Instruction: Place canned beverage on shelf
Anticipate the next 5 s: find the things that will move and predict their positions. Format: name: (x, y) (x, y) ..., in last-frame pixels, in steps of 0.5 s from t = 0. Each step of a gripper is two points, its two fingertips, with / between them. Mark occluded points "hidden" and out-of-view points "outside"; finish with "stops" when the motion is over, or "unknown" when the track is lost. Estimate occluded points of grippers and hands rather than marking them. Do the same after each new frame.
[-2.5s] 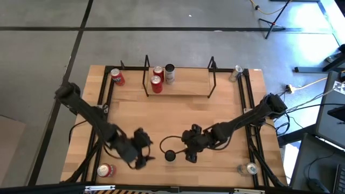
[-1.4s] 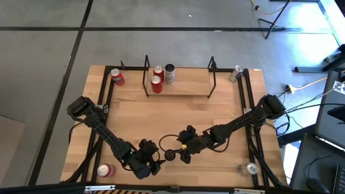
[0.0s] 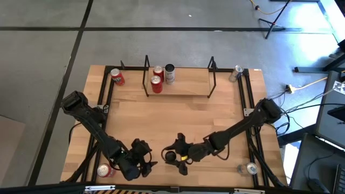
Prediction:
white can with black lid: (171, 157) (171, 157) (171, 157) (171, 157) (171, 157) (171, 157) (171, 155) (169, 120) (170, 93) (169, 83) (167, 84)
robot's left gripper: (152, 151)/(157, 162) (152, 152)/(156, 164) (151, 152)/(156, 164) (151, 153)/(155, 165) (151, 152)/(156, 164) (151, 151)/(156, 163) (146, 150)/(147, 163) (134, 120)/(134, 133) (130, 107)/(130, 121) (130, 100)/(131, 113) (130, 98)/(132, 111)
robot's right gripper: (165, 162)/(166, 150) (164, 165)/(163, 153) (162, 166)/(161, 151) (165, 168)/(162, 152) (167, 166)/(168, 150) (166, 166)/(167, 151) (166, 156)/(167, 147) (163, 115)/(166, 107) (166, 89)/(169, 82) (165, 84)/(168, 77) (163, 88)/(165, 81)

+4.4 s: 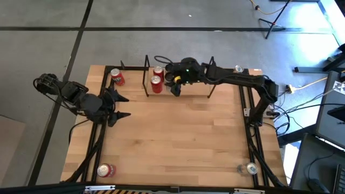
robot's left gripper: (129, 101)/(131, 114) (130, 99)/(132, 111) (130, 98)/(132, 111) (130, 98)/(132, 110) (130, 97)/(132, 110) (130, 95)/(133, 108) (127, 76)/(136, 86) (134, 75)/(143, 84) (137, 69)/(145, 78) (137, 66)/(144, 75) (137, 64)/(143, 74)
robot's right gripper: (165, 83)/(168, 76) (164, 87)/(166, 80) (163, 81)/(166, 75) (162, 83)/(165, 76) (164, 84)/(168, 73) (175, 81)/(180, 70) (208, 61)/(218, 52) (232, 59)/(244, 54) (232, 63)/(244, 60) (234, 69)/(243, 66) (233, 72)/(242, 68)

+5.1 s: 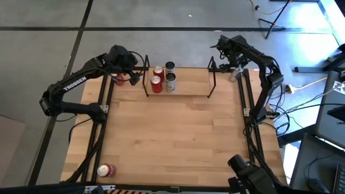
robot's right gripper: (232, 72)/(242, 68) (229, 73)/(238, 70) (225, 73)/(234, 70) (231, 71)/(240, 67) (233, 69)/(243, 65) (234, 69)/(243, 65) (233, 70)/(242, 66) (228, 64)/(237, 61) (234, 65)/(236, 64) (237, 69)/(237, 69) (237, 68)/(238, 68)

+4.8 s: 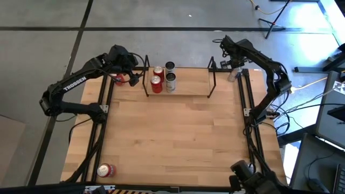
slim silver can: (234, 74) (234, 74) (234, 74) (234, 74) (234, 74) (233, 74) (230, 75) (229, 76) (224, 85) (212, 105) (200, 114)
robot's left gripper: (138, 64)/(143, 75) (138, 64)/(143, 75) (138, 64)/(143, 75) (138, 64)/(143, 75) (139, 65)/(144, 76) (139, 65)/(144, 76) (139, 65)/(144, 76) (140, 65)/(144, 76) (145, 74)/(149, 85) (149, 90)/(154, 100) (151, 101)/(157, 112)
robot's right gripper: (237, 67)/(238, 67) (237, 69)/(237, 69) (234, 71)/(235, 71) (235, 68)/(237, 67) (228, 68)/(241, 65) (229, 74)/(241, 71) (228, 76)/(235, 74) (229, 78)/(236, 75) (226, 87)/(232, 83) (219, 108)/(223, 102) (201, 119)/(205, 114)

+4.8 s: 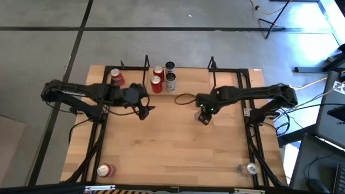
slim silver can: (201, 113) (197, 115) (195, 117) (195, 117) (195, 118) (194, 118) (191, 119) (189, 120) (187, 121) stops
robot's left gripper: (150, 96)/(155, 107) (154, 106)/(159, 118) (156, 108)/(161, 119) (170, 112)/(174, 124) (184, 117)/(189, 129) (184, 112)/(191, 122) (180, 109)/(186, 119) (173, 107)/(179, 117) (177, 117)/(183, 127) (175, 112)/(181, 123) (176, 112)/(181, 123)
robot's right gripper: (204, 116)/(208, 110) (199, 120)/(203, 114) (193, 120)/(198, 113) (202, 113)/(207, 104) (205, 113)/(211, 107) (197, 112)/(203, 107) (195, 116)/(200, 111) (196, 123)/(200, 117) (190, 119)/(195, 112) (190, 123)/(194, 117) (195, 124)/(199, 117)

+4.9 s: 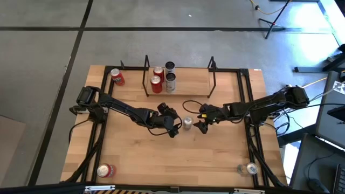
slim silver can: (188, 123) (188, 123) (188, 123) (188, 124) (188, 124) (188, 124) (188, 124) (188, 124) (187, 102) (185, 81) (184, 75)
robot's left gripper: (176, 112)/(181, 123) (172, 109)/(176, 122) (176, 110)/(181, 121) (179, 111)/(183, 121) (176, 107)/(180, 119) (168, 107)/(172, 119) (167, 109)/(171, 122) (166, 107)/(169, 119) (145, 89)/(149, 102) (134, 79)/(139, 91) (131, 73)/(138, 84)
robot's right gripper: (193, 124)/(197, 118) (194, 123)/(198, 115) (195, 129)/(199, 121) (193, 124)/(197, 116) (196, 126)/(199, 118) (190, 125)/(192, 115) (185, 126)/(188, 117) (185, 127)/(187, 119) (182, 105)/(183, 99) (186, 76)/(188, 71) (182, 73)/(183, 68)

